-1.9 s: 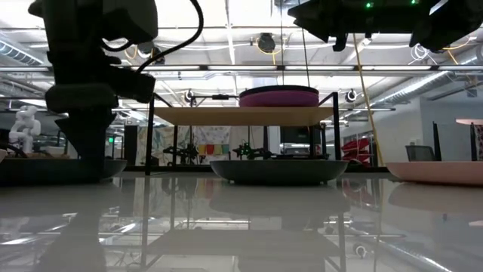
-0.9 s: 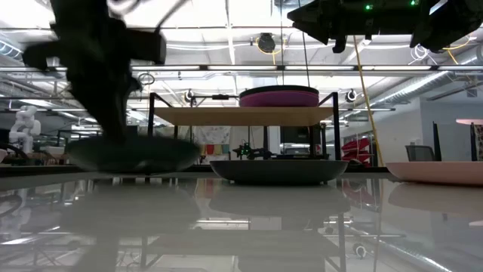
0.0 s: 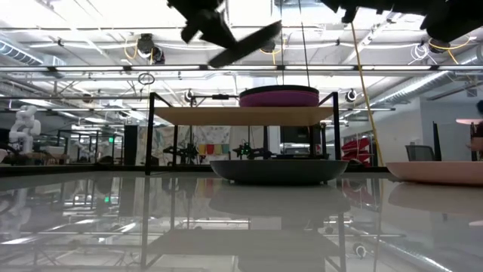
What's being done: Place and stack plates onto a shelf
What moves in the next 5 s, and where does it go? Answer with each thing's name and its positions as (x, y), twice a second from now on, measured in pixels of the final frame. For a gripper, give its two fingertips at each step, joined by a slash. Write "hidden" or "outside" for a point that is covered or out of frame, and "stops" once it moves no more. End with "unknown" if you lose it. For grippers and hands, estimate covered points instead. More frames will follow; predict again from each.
dark green plate: (245, 45) (269, 82) (275, 82) (279, 88) stops
robot's left gripper: (237, 48)/(237, 49) (259, 75)/(258, 77) (265, 61)/(266, 68) (228, 8)/(234, 12) (179, 14)/(185, 7) (176, 20)/(182, 15) stops
robot's right gripper: outside outside outside outside (294, 30)/(298, 36) (288, 53)/(293, 57) (316, 85)/(320, 86) (335, 104)/(342, 104) (383, 134)/(392, 133) (400, 159)/(409, 157) (377, 158)/(388, 159)

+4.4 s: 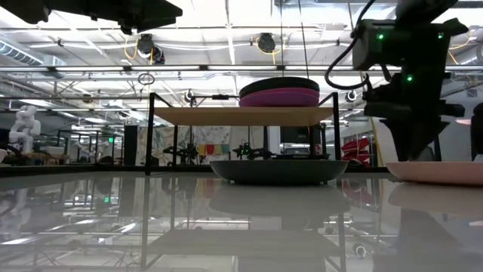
pink plate: (448, 173) (448, 173) (448, 173) (448, 173) (442, 171) (432, 167) (404, 132) (374, 93) (312, 82) (241, 79) (202, 82)
robot's left gripper: (176, 20)/(183, 13) (176, 20)/(183, 13) (176, 21)/(183, 15) (176, 21)/(183, 15) (176, 21)/(183, 15) (176, 20)/(183, 14) (176, 23)/(183, 17) (176, 25)/(183, 17) (170, 16)/(177, 12) (137, 5)/outside (143, 10)/(150, 5)
robot's right gripper: (404, 159)/(413, 157) (384, 158)/(393, 157) (371, 157)/(383, 159) (380, 160)/(389, 161) (388, 170)/(395, 170) (399, 168)/(400, 168) (370, 112)/(370, 112) (360, 82)/(360, 82) (254, 14)/(254, 14) (207, 51)/(207, 51) (200, 82)/(200, 82)

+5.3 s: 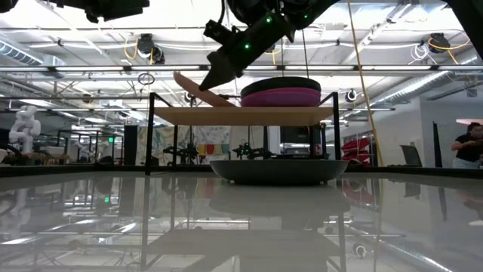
dark green plate: (279, 172) (279, 172) (279, 172) (279, 172) (279, 172) (279, 172) (279, 172) (279, 172) (274, 161) (249, 117) (221, 104)
robot's left gripper: (143, 11)/(150, 4) (143, 11)/(150, 4) (149, 16)/(153, 9) (189, 33)/(190, 32) (224, 50)/(225, 52) (245, 59)/(241, 66) (239, 79)/(218, 86) (257, 145)/(233, 158) (244, 175)/(230, 185) (225, 83)/(224, 84) (202, 45)/(202, 46)
robot's right gripper: (204, 89)/(204, 89) (207, 89)/(210, 88) (217, 26)/(220, 26) (274, 22)/(277, 22) (312, 17)/(315, 19) (317, 11)/(319, 15) (315, 14)/(317, 17) (315, 12)/(318, 15) (315, 14)/(317, 17) (315, 13)/(318, 16) (316, 8)/(318, 12)

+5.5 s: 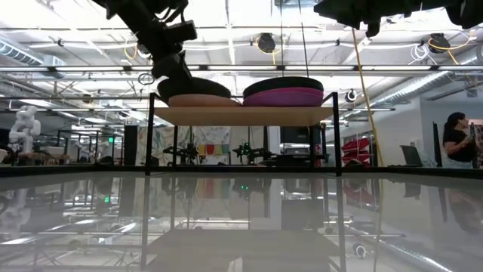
dark green plate: (194, 91) (200, 94) (206, 98) stops
robot's left gripper: (194, 84)/(193, 86) (202, 58)/(205, 64) (181, 20)/(184, 14) (171, 23)/(175, 17) (172, 23)/(175, 16) (172, 29)/(176, 21) (173, 35)/(176, 28) (173, 36)/(176, 28) (173, 42)/(176, 35) stops
robot's right gripper: (316, 9)/(318, 13) (315, 13)/(318, 17) (315, 34)/(317, 36) (295, 15)/(296, 18) (352, 66)/(348, 71) outside/(475, 88) outside outside outside outside outside

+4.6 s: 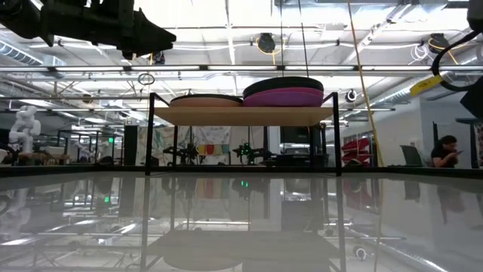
teal plate: hidden (475, 157) (280, 49) (249, 47) (217, 45) (205, 62) (218, 75) (219, 76) (227, 86) (226, 91) (217, 93)
robot's left gripper: (173, 45)/(176, 38) (173, 43)/(176, 36) (174, 37)/(177, 28) (170, 37)/(174, 29) (158, 35)/(162, 29) (153, 56)/(158, 52) (154, 54)/(158, 48) (155, 48)/(159, 40) (156, 36)/(161, 28) (166, 39)/(172, 32) (170, 22)/(171, 12)
robot's right gripper: outside outside (306, 47)/(306, 47) (303, 32)/(303, 32) (253, 36)/(253, 36) (239, 67)/(239, 67) (247, 71)/(248, 71) (248, 71)/(248, 72) (253, 64)/(254, 65) (246, 68)/(252, 73) (233, 40)/(236, 47)

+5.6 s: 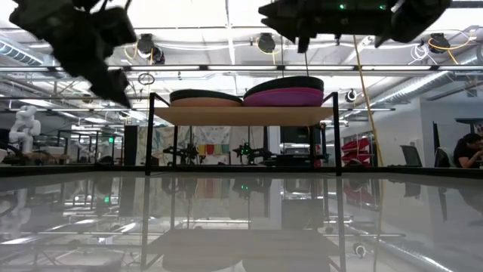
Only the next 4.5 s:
cream plate: (2, 156) (2, 156) (2, 156) (8, 158) (29, 129) (194, 68) (213, 70) (211, 78) (209, 87) (208, 91)
robot's left gripper: (134, 105)/(121, 91) (69, 155)/(45, 139) (6, 158)/outside outside (42, 152)/(40, 152) (186, 62)/(186, 62) (196, 63)/(196, 63) (196, 57)/(197, 57) (193, 91)/(194, 91) (189, 96)/(190, 96)

